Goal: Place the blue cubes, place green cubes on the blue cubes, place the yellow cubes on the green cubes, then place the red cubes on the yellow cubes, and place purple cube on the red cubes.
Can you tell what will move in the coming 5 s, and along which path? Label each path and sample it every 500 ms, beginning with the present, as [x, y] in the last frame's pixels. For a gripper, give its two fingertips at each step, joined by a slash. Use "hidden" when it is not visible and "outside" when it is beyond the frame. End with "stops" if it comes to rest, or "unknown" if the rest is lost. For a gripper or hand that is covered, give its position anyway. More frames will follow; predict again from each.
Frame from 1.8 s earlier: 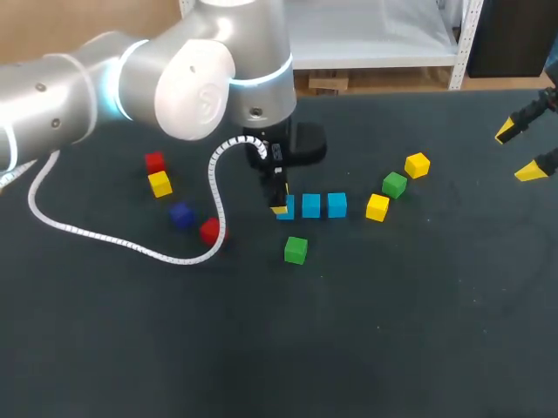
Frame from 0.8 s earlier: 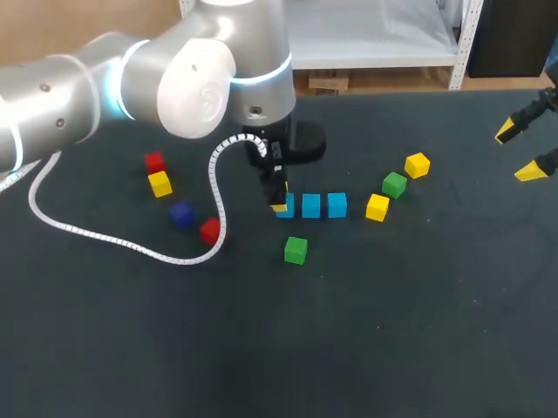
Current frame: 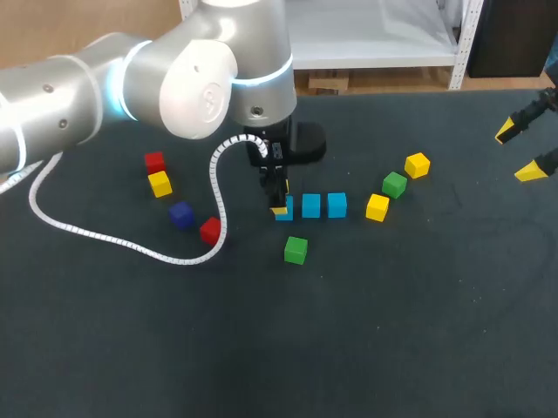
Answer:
robot's left gripper: [283, 193]/[281, 210] [285, 189]/[283, 211] [262, 135]/[246, 173] [213, 115]/[197, 155] [189, 111]/[172, 155] [176, 106]/[158, 151] stops
robot's right gripper: [517, 176]/[499, 141] [517, 176]/[499, 141] [517, 176]/[499, 141] [517, 176]/[499, 141] [517, 176]/[499, 141] [517, 176]/[499, 141] [464, 167]/[435, 129] [440, 154]/[400, 122] [428, 171]/[386, 146] [421, 188]/[383, 161] [418, 198]/[379, 171]

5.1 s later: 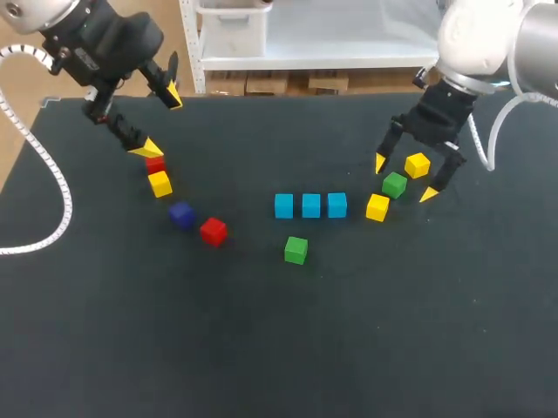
green cube: [394, 185] [394, 185] [393, 183] [385, 176] [378, 169] [372, 169] [367, 171] [353, 175] [339, 179] [331, 186] [329, 191]
robot's right gripper: [419, 199]/[379, 172] [418, 193]/[382, 170] [406, 188]/[386, 177] [401, 178]/[388, 169] [388, 168]/[381, 157] [367, 172]/[366, 161] [371, 174]/[371, 161] [367, 183]/[367, 169] [344, 181]/[343, 167] [333, 191]/[333, 177] [331, 195]/[330, 181]

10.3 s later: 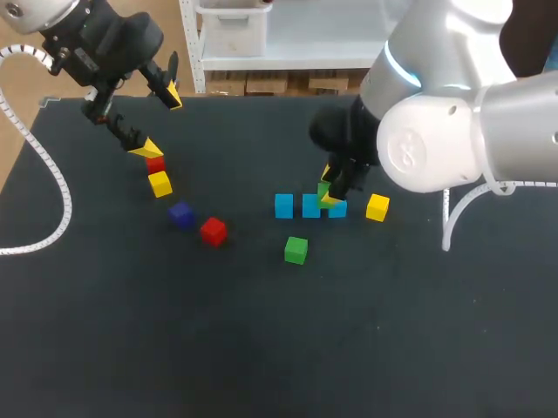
robot's left gripper: [176, 106]/[158, 151] [176, 106]/[158, 151] [176, 106]/[158, 151] [176, 106]/[158, 151] [176, 106]/[158, 151] [176, 106]/[158, 151] [176, 106]/[158, 151] [176, 106]/[158, 151] [176, 106]/[158, 151] [176, 106]/[158, 151] [211, 132]/[187, 178]
robot's right gripper: [328, 200]/[328, 182] [330, 202]/[329, 178] [330, 199]/[329, 176] [329, 202]/[328, 172] [346, 188]/[351, 149] [398, 201]/[411, 163] [426, 214]/[436, 174] [453, 208]/[455, 169] [460, 205]/[456, 166] stops

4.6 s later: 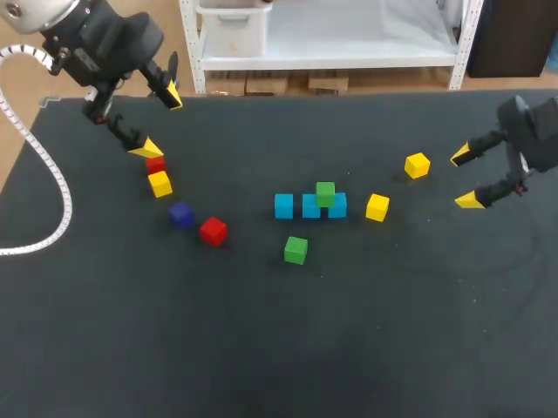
green cube: [296, 250] [296, 250] [296, 250] [296, 250] [296, 250] [296, 250] [296, 250] [297, 245] [296, 222] [298, 202] [304, 196]
robot's left gripper: [177, 106]/[158, 152] [227, 139]/[204, 186] [287, 181]/[271, 227] [292, 212]/[282, 258] [300, 227]/[286, 271] [303, 226]/[288, 267] [298, 231]/[286, 265] [294, 239]/[290, 253] [293, 208]/[292, 223] [294, 187]/[292, 201] [301, 185]/[301, 199]

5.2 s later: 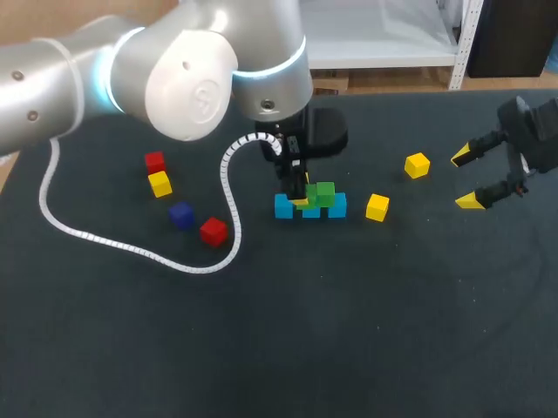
green cube: [306, 197] [298, 192] stops
robot's left gripper: [302, 186]/[302, 200] [295, 182]/[294, 195] [295, 182]/[295, 195] [293, 180]/[292, 194] [298, 184]/[297, 197] [296, 184]/[294, 197] [295, 184]/[294, 196] [294, 183]/[293, 196] [295, 183]/[294, 196] [294, 183]/[293, 197] [293, 173]/[291, 204]

